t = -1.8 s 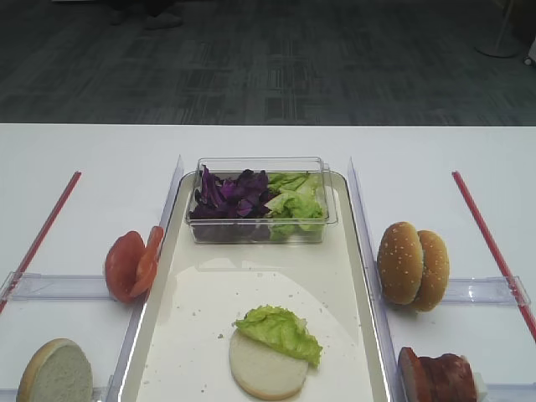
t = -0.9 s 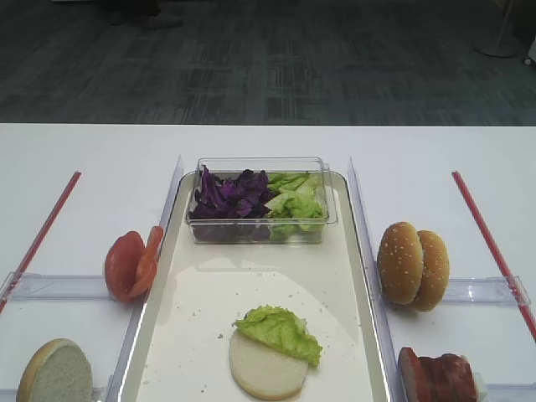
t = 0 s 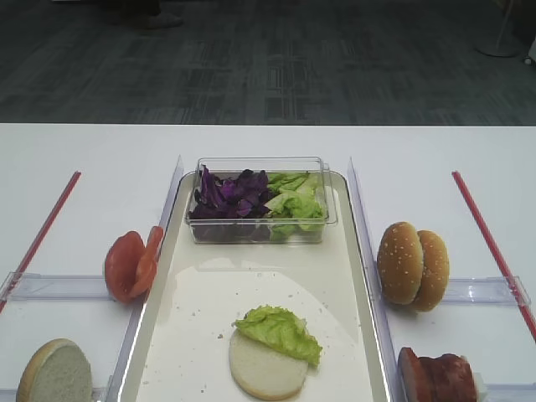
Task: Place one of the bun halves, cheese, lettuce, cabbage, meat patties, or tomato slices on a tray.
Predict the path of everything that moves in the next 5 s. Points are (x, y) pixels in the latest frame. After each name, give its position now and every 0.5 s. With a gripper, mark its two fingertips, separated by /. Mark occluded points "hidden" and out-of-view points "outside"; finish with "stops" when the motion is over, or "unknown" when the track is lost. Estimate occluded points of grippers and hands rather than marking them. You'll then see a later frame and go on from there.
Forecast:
robot's left gripper: outside outside outside outside/(32, 238) (67, 214)/(103, 215) (133, 230)/(167, 233) (148, 244)/(181, 248) (142, 246)/(174, 253) (139, 252)/(170, 259) (135, 251)/(167, 257) (142, 257)/(161, 260)

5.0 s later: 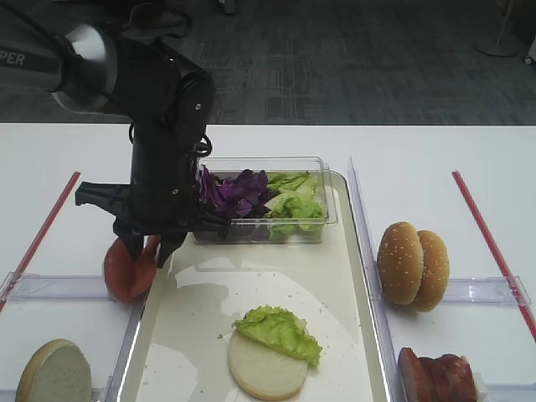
overlapping red tomato slices: (147, 262) (144, 261) (144, 260) (149, 247) (173, 233) (217, 253) (265, 292) (299, 325) (304, 330) (296, 326) (288, 333)
robot's left gripper: (142, 257)/(161, 260) (149, 257)/(151, 258) (149, 255)/(150, 255) (152, 238)/(153, 238) (174, 226)/(174, 226) (220, 246)/(220, 246) (273, 277)/(274, 277) (317, 338)/(317, 338) (306, 320)/(306, 320) (300, 323)/(300, 323) (296, 330)/(297, 330)

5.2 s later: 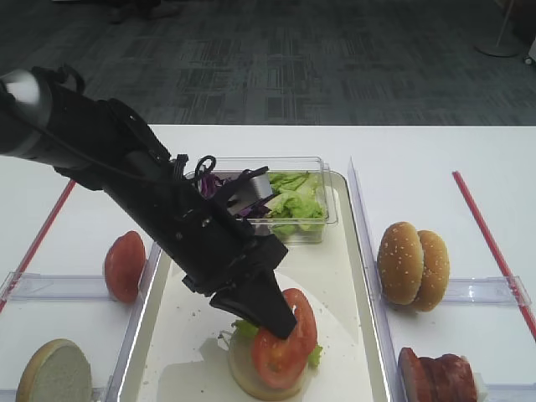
overlapping red tomato slices: (285, 338) (281, 340) (276, 337) (275, 334) (275, 339) (271, 342) (268, 344) (267, 346) (269, 348) (267, 350) (265, 352)
robot's left gripper: (289, 334)/(289, 334) (287, 338)/(287, 338) (280, 331)/(280, 331) (279, 330)/(280, 330) (277, 335)/(277, 335) (269, 339)/(273, 338) (262, 341)/(279, 337) (270, 333)/(289, 329) (267, 345)/(289, 341) (263, 351)/(289, 349) (259, 347)/(284, 347)

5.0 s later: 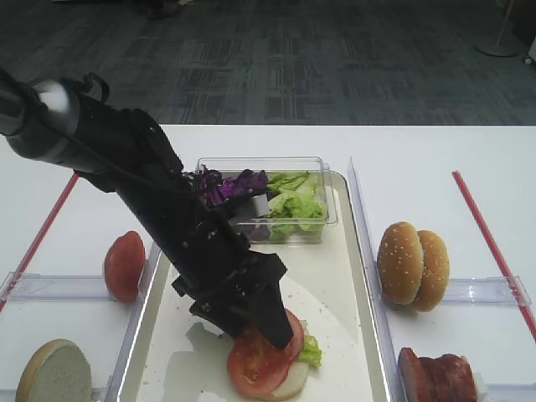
robot's left gripper: (258, 345)/(284, 345) (252, 342)/(278, 343) (243, 330)/(269, 333) (237, 304)/(263, 308) (207, 239)/(234, 241) (128, 197)/(155, 197) (55, 182)/(86, 182) outside/(33, 216) outside outside outside

